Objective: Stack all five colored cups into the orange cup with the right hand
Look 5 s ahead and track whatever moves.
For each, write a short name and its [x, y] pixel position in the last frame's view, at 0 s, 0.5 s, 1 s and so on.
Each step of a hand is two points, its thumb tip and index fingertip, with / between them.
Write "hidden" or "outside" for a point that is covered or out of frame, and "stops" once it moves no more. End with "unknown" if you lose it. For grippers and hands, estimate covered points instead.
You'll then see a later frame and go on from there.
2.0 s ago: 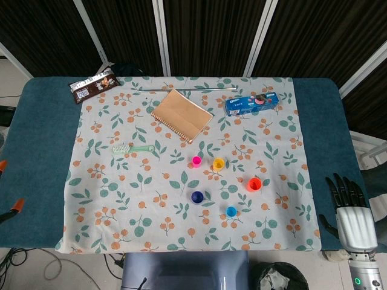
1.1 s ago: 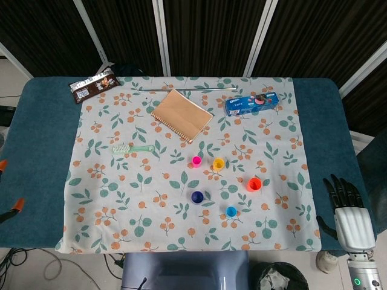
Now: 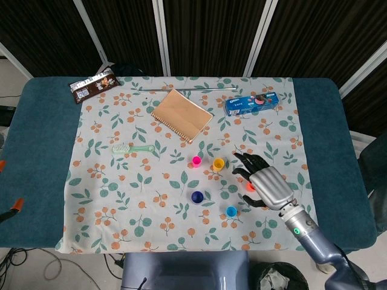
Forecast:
dark blue cup: [197, 198] [197, 198] [197, 198] [197, 198] [197, 198] [197, 198] [197, 198] [198, 198] [201, 193] [232, 175] [251, 179]
five-fingered robot hand: [244, 196]/[233, 172] [217, 198]/[206, 175] [210, 202]/[198, 181] [207, 206]/[194, 186] [206, 207]/[193, 187] [204, 206]/[191, 187] [202, 205]/[190, 187] [202, 204]/[191, 189] [205, 199]/[195, 184] [237, 182]/[227, 165] [255, 186]/[246, 169]

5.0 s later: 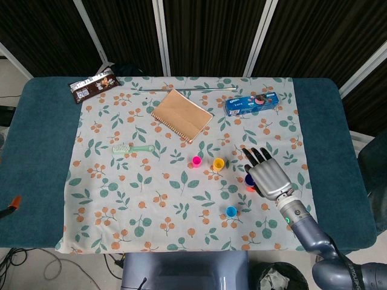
five-fingered robot hand: [255, 186]/[246, 169] [256, 188]/[248, 170] [260, 189]/[252, 172] [260, 188]/[252, 171] [261, 188]/[250, 166] [255, 184]/[241, 155] [241, 173]/[230, 148] [229, 171]/[222, 151] [224, 171]/[217, 153] [222, 172]/[215, 153] [221, 171]/[215, 154]

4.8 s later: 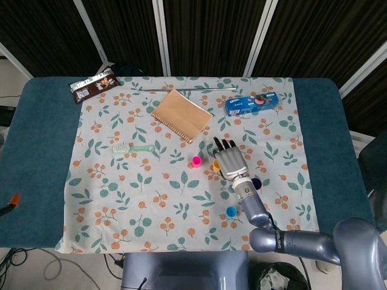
yellow cup: [218, 164] [218, 165] [220, 163] [226, 162] [247, 170] [255, 178] [256, 182] stops
five-fingered robot hand: [221, 172]/[215, 153] [221, 171]/[215, 154] [222, 169]/[216, 152] [229, 168]/[222, 151] [252, 177]/[245, 160] [261, 185]/[254, 167] [261, 188]/[255, 171] [263, 191]/[255, 171] [267, 198]/[254, 166] [263, 217]/[247, 184] [251, 225]/[236, 200]

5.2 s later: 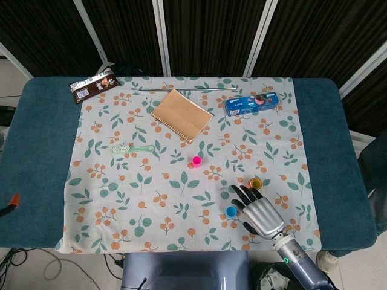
light blue cup: [231, 211] [231, 211] [231, 211] [231, 211] [231, 212] [232, 212] [235, 210] [242, 199] [256, 186] [260, 182] [259, 183]
five-fingered robot hand: [244, 224]/[232, 202] [240, 219]/[231, 201] [239, 219]/[229, 202] [237, 219]/[229, 203] [236, 219]/[228, 204] [235, 219]/[228, 205] [238, 216]/[231, 202] [246, 206]/[240, 191] [260, 192]/[254, 177] [264, 189]/[258, 174] [263, 189]/[256, 171]

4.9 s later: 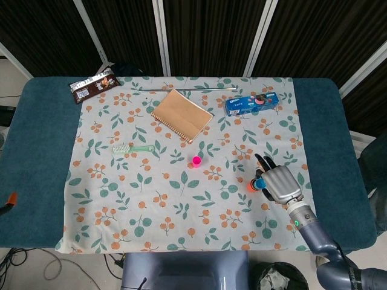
five-fingered robot hand: [264, 190]/[258, 175] [262, 187]/[249, 157] [250, 176]/[237, 146] [216, 170]/[205, 145] [204, 167]/[196, 147] [201, 167]/[193, 148] [200, 167]/[193, 149] [198, 167]/[191, 150] [198, 167]/[192, 150] [198, 167]/[192, 151] [200, 167]/[195, 151]

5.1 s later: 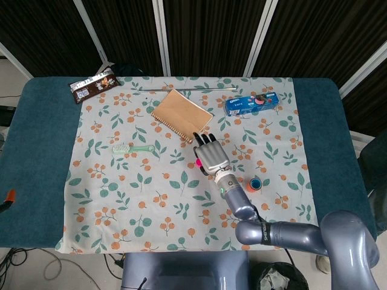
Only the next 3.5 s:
pink cup: [200, 162] [235, 169] [256, 178] [258, 182] stops
five-fingered robot hand: [201, 167]/[196, 152] [237, 175]/[231, 159] [259, 184]/[253, 167] [261, 188]/[255, 171] [266, 189]/[259, 166] [277, 188]/[265, 149] [307, 218]/[302, 175] [317, 227]/[319, 187]

